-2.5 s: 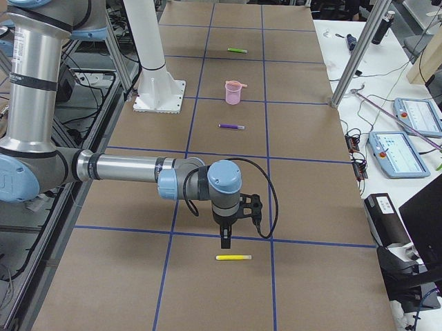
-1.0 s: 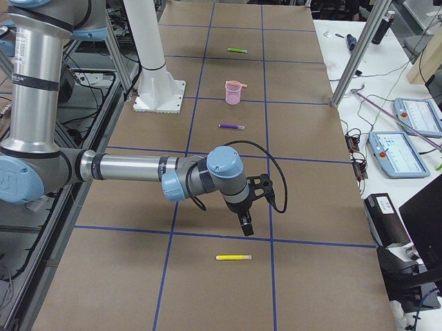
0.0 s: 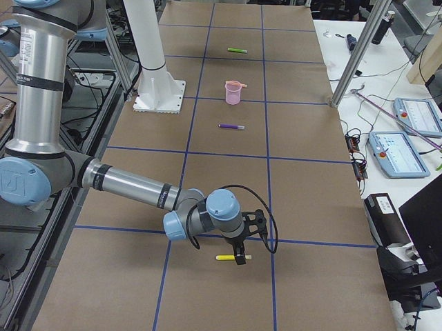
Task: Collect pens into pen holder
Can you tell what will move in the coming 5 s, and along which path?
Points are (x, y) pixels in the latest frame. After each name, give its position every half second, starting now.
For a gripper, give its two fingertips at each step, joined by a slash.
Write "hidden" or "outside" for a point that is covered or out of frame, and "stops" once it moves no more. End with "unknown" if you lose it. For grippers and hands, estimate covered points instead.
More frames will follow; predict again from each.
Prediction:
yellow pen: (233, 257) (233, 257) (233, 257) (233, 257) (233, 257) (238, 251) (252, 227) (264, 200) (264, 156) (264, 111) (249, 83)
robot's left gripper: outside outside outside outside outside outside outside outside outside/(247, 1) (256, 4)/(247, 8) (255, 12)/(247, 15)
robot's right gripper: (240, 234)/(243, 258) (242, 237)/(246, 259) (241, 244)/(244, 263) (239, 250)/(241, 267) (237, 253)/(240, 267) (237, 258)/(238, 264) (247, 246)/(248, 250) (268, 198)/(269, 201) (273, 145)/(275, 148) (267, 107)/(269, 110) (250, 79)/(252, 81)

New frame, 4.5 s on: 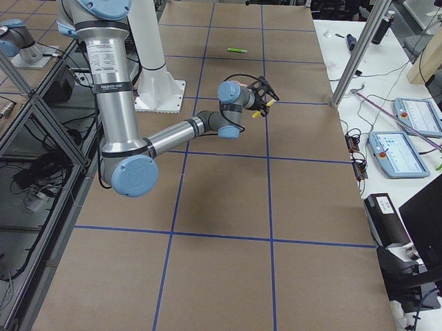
yellow pen: (264, 108) (248, 81) (238, 83) (230, 88) (232, 89) stops
robot's left gripper: (256, 5)/(247, 8) (255, 12)/(247, 15) (254, 15)/(246, 18) (254, 15)/(246, 18) (253, 17)/(246, 20) (250, 31)/(246, 36) (247, 44)/(243, 50) (246, 50)/(243, 54) stops
robot's right gripper: (266, 104)/(268, 107) (249, 77)/(251, 80) (243, 71)/(244, 74) (237, 68)/(241, 73) (242, 65)/(249, 77) (262, 86)/(266, 99) (272, 114)/(277, 129) (273, 133)/(280, 150) stops

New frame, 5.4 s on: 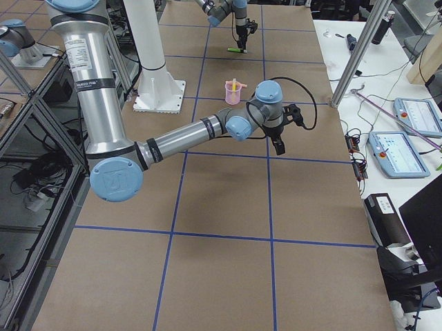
green pen: (237, 50) (237, 50) (237, 50) (238, 50) (240, 52) (243, 55) (242, 62) (238, 74) (234, 86) (232, 92) (232, 92)
robot's left gripper: (244, 51)/(242, 54) (244, 52)/(242, 55) (243, 53)/(241, 55) (242, 53)/(241, 54) (249, 52)/(248, 52) (252, 53)/(250, 53) (248, 61)/(245, 61) (245, 71)/(242, 71) (240, 77)/(237, 77) (243, 75)/(231, 76) (245, 76)/(233, 78)
robot's right gripper: (272, 137)/(279, 154) (271, 138)/(279, 155) (271, 139)/(279, 155) (271, 138)/(278, 155) (271, 138)/(278, 155) (271, 138)/(279, 154) (272, 136)/(280, 153) (272, 136)/(280, 153) (272, 136)/(280, 153) (273, 135)/(280, 152) (274, 124)/(279, 141)

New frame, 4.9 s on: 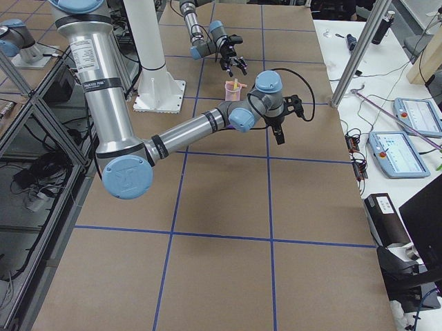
purple pen: (231, 126) (231, 126) (231, 126) (231, 126) (231, 126) (231, 126) (231, 126) (231, 126) (231, 126) (231, 126) (238, 115)
robot's left gripper: (245, 76)/(233, 78) (248, 74)/(237, 77) (252, 57)/(243, 62) (250, 46)/(243, 50) stops
robot's right gripper: (274, 125)/(280, 142) (271, 115)/(274, 131) (259, 110)/(259, 125) (244, 116)/(243, 129) (234, 119)/(233, 132) (233, 120)/(233, 132) (236, 121)/(235, 130) (235, 125)/(235, 130) stops

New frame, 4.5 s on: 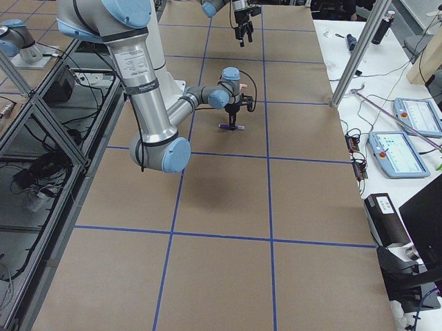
purple pen: (231, 126) (239, 114) (246, 102) (251, 90) (245, 82) (239, 80) (232, 92) (232, 93) (232, 93) (232, 93) hidden
robot's left gripper: (250, 44)/(243, 49) (250, 45)/(243, 49) (250, 45)/(242, 50) (250, 48)/(243, 53) (251, 49)/(243, 53) (250, 49)/(243, 53) (250, 49)/(243, 53) (249, 51)/(242, 55) (244, 60)/(237, 65) (241, 73)/(235, 79) (241, 80)/(237, 84)
robot's right gripper: (233, 126)/(233, 130) (233, 125)/(233, 127) (245, 114)/(245, 116) (254, 85)/(254, 87) (247, 72)/(247, 74) (240, 77)/(240, 79) (238, 76)/(239, 82) (241, 72)/(241, 84) (257, 79)/(256, 92) (267, 93)/(270, 106) (268, 98)/(272, 112)

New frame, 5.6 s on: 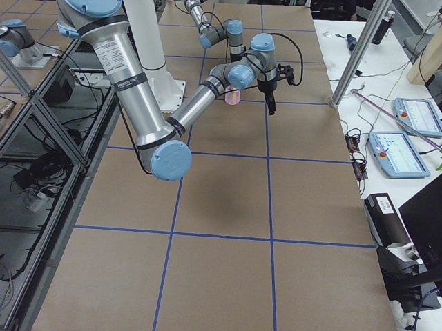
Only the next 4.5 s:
robot's left gripper: (240, 82)/(237, 86) (239, 85)/(237, 88) (238, 87)/(237, 89) (240, 85)/(239, 86) (246, 73)/(245, 74) (248, 78)/(247, 78) (245, 82)/(243, 82) (242, 84)/(240, 84) (244, 83)/(237, 84) (244, 81)/(236, 82)

